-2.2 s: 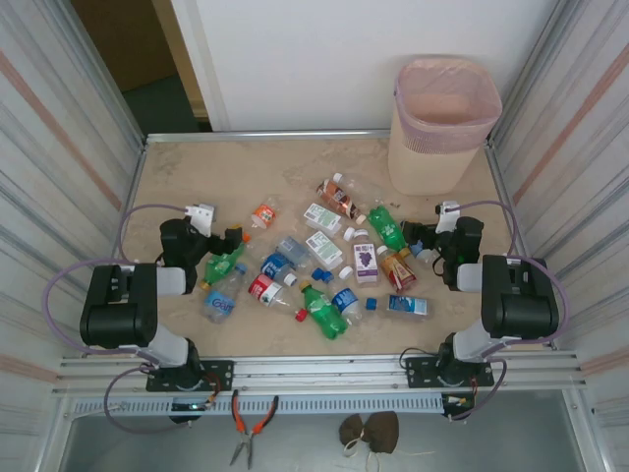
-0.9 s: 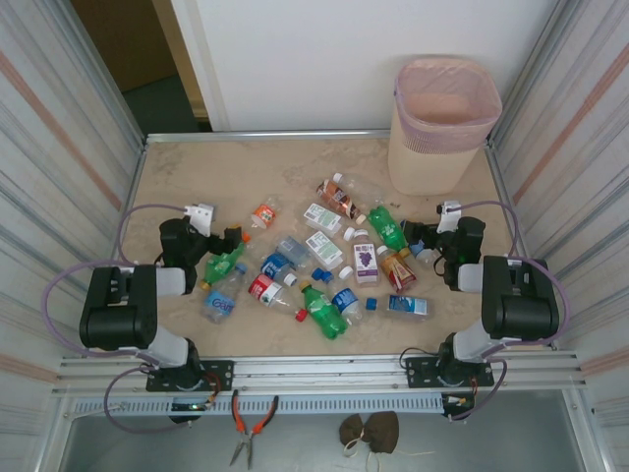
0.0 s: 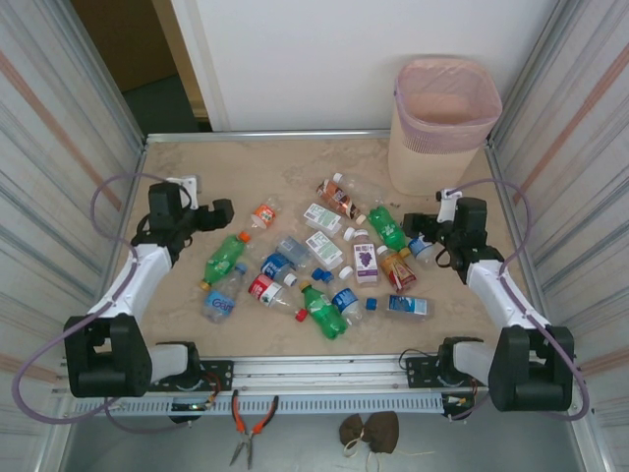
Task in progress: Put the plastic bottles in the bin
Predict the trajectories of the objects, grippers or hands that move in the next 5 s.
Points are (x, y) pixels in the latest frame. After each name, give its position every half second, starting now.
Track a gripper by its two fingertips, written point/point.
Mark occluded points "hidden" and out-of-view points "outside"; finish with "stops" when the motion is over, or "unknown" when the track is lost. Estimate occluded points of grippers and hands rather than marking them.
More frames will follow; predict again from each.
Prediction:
green plastic bottle: (388, 230) (388, 230) (388, 230) (388, 231) (388, 232) (389, 222) (396, 178) (421, 116) (438, 73) (426, 101) (421, 118)
robot's left gripper: (198, 209)/(229, 206) (207, 211)/(237, 214) (193, 215)/(223, 215) (191, 213)/(220, 211) (188, 212)/(217, 209) (187, 212)/(215, 208) (189, 213)/(216, 209) (190, 212)/(216, 209) (191, 211)/(217, 208) (190, 212)/(216, 208) (199, 218)/(225, 216)
robot's right gripper: (409, 217)/(440, 216) (391, 222)/(416, 222) (374, 221)/(397, 216) (373, 229)/(395, 223) (374, 232)/(394, 226) (374, 227)/(393, 220) (378, 178)/(400, 172) (421, 98)/(446, 99) (427, 59)/(449, 61) (413, 100)/(432, 102) (406, 117)/(428, 120)

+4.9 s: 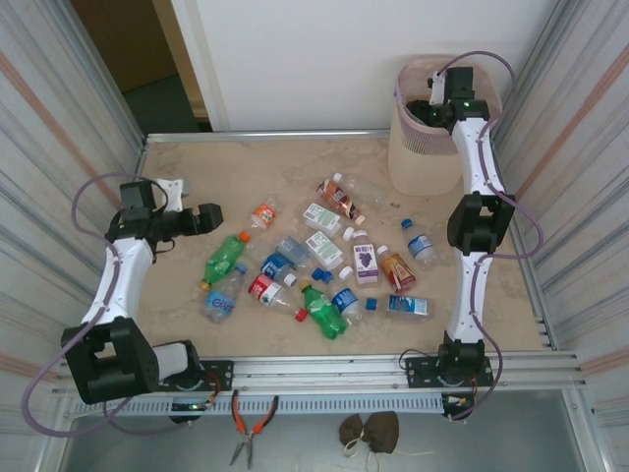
green plastic bottle: (223, 261) (223, 261) (223, 261) (222, 261) (220, 261) (209, 262) (206, 255) (207, 232) (229, 191) (275, 196) (292, 202)
robot's left gripper: (197, 216)/(222, 214) (206, 226)/(233, 226) (209, 234)/(235, 244) (211, 248)/(234, 258) (207, 255)/(230, 262) (199, 260)/(221, 263) (201, 262)/(219, 264) (202, 234)/(219, 235) (227, 180)/(238, 188) (282, 194)/(286, 213) (303, 203)/(303, 227)
robot's right gripper: (406, 117)/(427, 120) (407, 113)/(430, 116) (418, 88)/(445, 90) (400, 88)/(429, 86) (392, 113)/(422, 109) (394, 128)/(423, 124) (394, 130)/(423, 127) (366, 140)/(393, 135) (333, 156)/(353, 146) (299, 188)/(311, 162) (288, 212)/(293, 180)

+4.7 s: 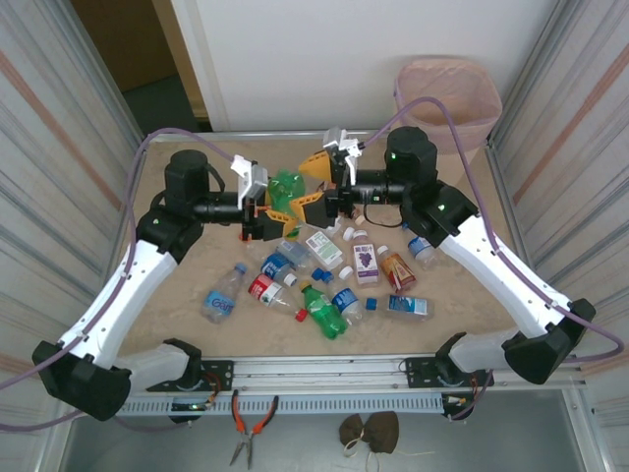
green plastic bottle: (288, 200) (295, 204) (297, 203) (327, 175) (389, 119) (417, 107) (438, 104) hidden hidden hidden hidden
robot's left gripper: (295, 198)/(297, 220) (304, 203)/(304, 228) (308, 203)/(307, 230) (288, 191)/(298, 231) (258, 182)/(280, 206) (255, 186)/(278, 207) (253, 184)/(277, 203) (252, 189)/(275, 204) (255, 197)/(278, 210) (254, 219)/(275, 227) (215, 271)/(246, 264)
robot's right gripper: (292, 202)/(301, 170) (290, 212)/(293, 184) (294, 212)/(296, 187) (308, 189)/(315, 166) (394, 95)/(414, 85) (444, 50)/(464, 50) (432, 89)/(449, 91) (425, 117)/(443, 118) (421, 117)/(443, 117) (431, 91)/(457, 91) (435, 96)/(463, 96)

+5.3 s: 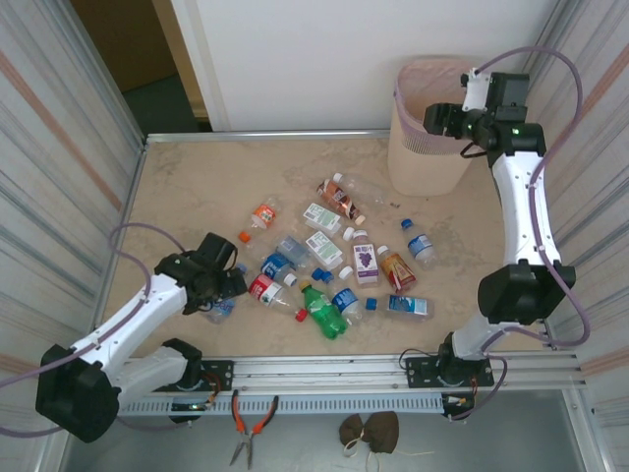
Ganten water bottle: (223, 294) (223, 294) (227, 284) (229, 278) (229, 281) (230, 281) (226, 267) (234, 228) (258, 194) (285, 190) (295, 194)
robot's left gripper: (202, 301)/(237, 288) (200, 306)/(236, 298) (203, 297)/(238, 290) (213, 300)/(246, 293) (218, 299)/(248, 292) (219, 303)/(246, 297) (219, 288)/(242, 282) (229, 250)/(248, 248) (257, 208)/(270, 217) (290, 205)/(292, 225) (296, 205)/(297, 225)
robot's right gripper: (430, 116)/(458, 117) (427, 135)/(454, 137) (427, 136)/(454, 139) (426, 136)/(453, 139) (423, 136)/(450, 139) (422, 137)/(449, 140) (420, 136)/(447, 138) (399, 142)/(424, 141) (330, 161)/(345, 143) (315, 133)/(322, 114) (301, 142)/(303, 127)

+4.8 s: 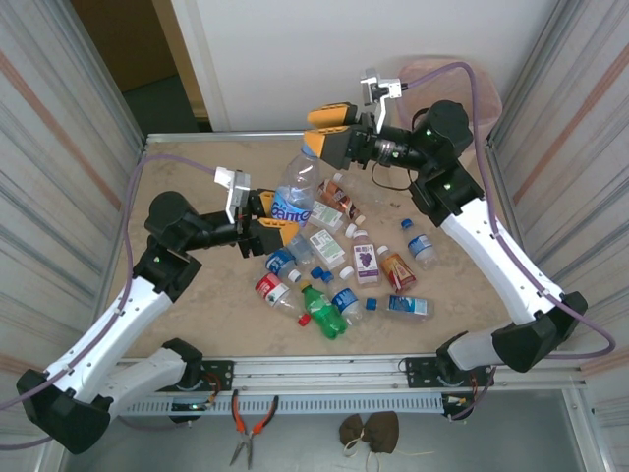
Ganten water bottle: (295, 195) (295, 194) (332, 155) (381, 122) (445, 99) (456, 116) hidden hidden hidden hidden hidden
robot's left gripper: (296, 206)/(298, 227) (296, 203)/(299, 223) (283, 194)/(294, 224) (269, 203)/(287, 226) (259, 205)/(280, 223) (254, 206)/(275, 220) (254, 209)/(275, 221) (260, 223)/(278, 227) (249, 245)/(271, 239) (247, 286)/(271, 269) (258, 294)/(278, 276)
robot's right gripper: (307, 134)/(310, 118) (300, 142)/(301, 134) (310, 133)/(313, 127) (405, 60)/(415, 59) (460, 40)/(471, 40) (455, 96)/(464, 95) (443, 118)/(459, 117) (447, 96)/(469, 95) (435, 99)/(461, 96) (430, 137)/(457, 135) (424, 145)/(452, 142)

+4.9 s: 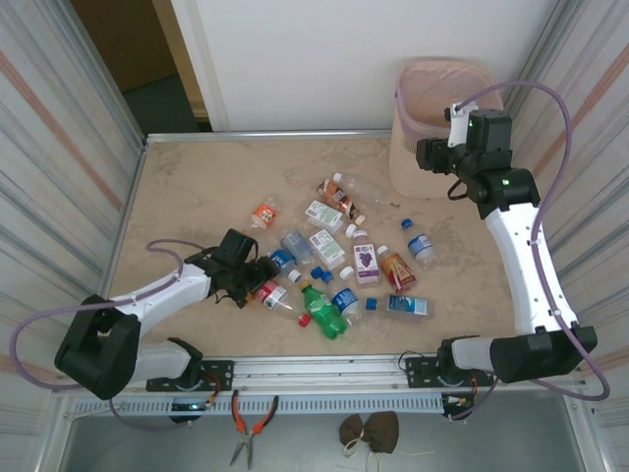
red-label bottle with red cap: (279, 299) (279, 301) (275, 297) (280, 266) (291, 226) (297, 216) (300, 215) (301, 215) (336, 182) (403, 121) (450, 82)
robot's left gripper: (256, 295)/(277, 276) (262, 294)/(279, 279) (260, 290)/(275, 278) (266, 245)/(279, 241) (285, 201)/(293, 211) (296, 196)/(300, 213) (300, 195)/(303, 213) (301, 192)/(304, 214) (280, 182)/(290, 211) (274, 190)/(288, 213) (268, 197)/(284, 219)
robot's right gripper: (425, 145)/(452, 143) (424, 154)/(452, 151) (416, 161)/(445, 157) (372, 187)/(395, 180) (329, 212)/(344, 194) (298, 231)/(309, 202) (294, 233)/(301, 209) (295, 230)/(300, 211) (313, 208)/(321, 193) (406, 115)/(421, 112) (454, 63)/(467, 68)

